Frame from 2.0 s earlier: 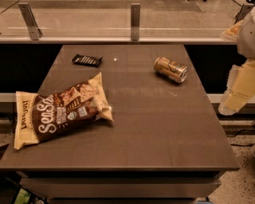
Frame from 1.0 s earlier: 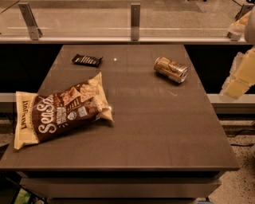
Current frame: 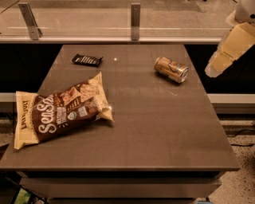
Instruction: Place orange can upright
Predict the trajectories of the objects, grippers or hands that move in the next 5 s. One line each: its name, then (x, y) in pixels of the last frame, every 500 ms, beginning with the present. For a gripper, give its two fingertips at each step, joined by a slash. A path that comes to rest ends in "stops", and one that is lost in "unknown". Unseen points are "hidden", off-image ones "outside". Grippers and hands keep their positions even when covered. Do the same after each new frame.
robot gripper: (210, 74)/(227, 22) (198, 67)/(215, 22) (187, 62)/(206, 22) (180, 62)/(198, 24) (175, 63)/(191, 29) (168, 65)/(186, 32) (162, 66)/(180, 35) (159, 66)/(179, 37) (156, 68)/(179, 41) (154, 71)/(181, 46) (153, 73)/(183, 49)

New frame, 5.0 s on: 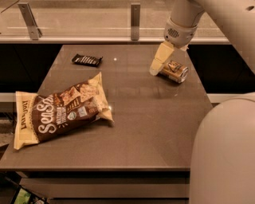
robot gripper: (153, 73)/(183, 49) (154, 73)/(183, 51) (154, 74)/(183, 51) (154, 76)/(184, 54) (155, 77)/(185, 56) (157, 78)/(183, 59) (161, 77)/(178, 63) (162, 76)/(177, 63) (162, 76)/(176, 63) (162, 76)/(176, 63) (164, 74)/(178, 61)

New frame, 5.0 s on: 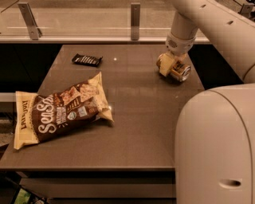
orange can: (173, 67) (179, 66) (184, 65) (185, 58) (184, 49) (182, 42) (180, 40) (181, 43) (180, 45) (178, 46) (175, 45)
robot gripper: (164, 74)/(178, 61) (169, 73)/(182, 60) (172, 71)/(185, 58) (172, 63)/(185, 51) (171, 54)/(183, 42) (169, 48)/(180, 36) (168, 45)/(178, 34) (169, 47)/(178, 36) (169, 48)/(177, 37) (166, 48)/(175, 38) (165, 48)/(173, 37)

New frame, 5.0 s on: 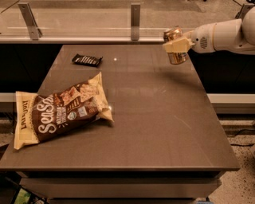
orange can: (175, 45) (173, 46) (172, 48) (172, 50) (171, 53) (171, 56) stops
robot gripper: (165, 48)/(173, 37) (162, 48)/(170, 38) (162, 49)/(169, 39) (162, 51)/(169, 42) (162, 54)/(169, 45) (162, 57)/(169, 48) (162, 59)/(169, 49) (162, 59)/(169, 49) (162, 59)/(169, 49) (162, 60)/(169, 48) (161, 64)/(169, 47)

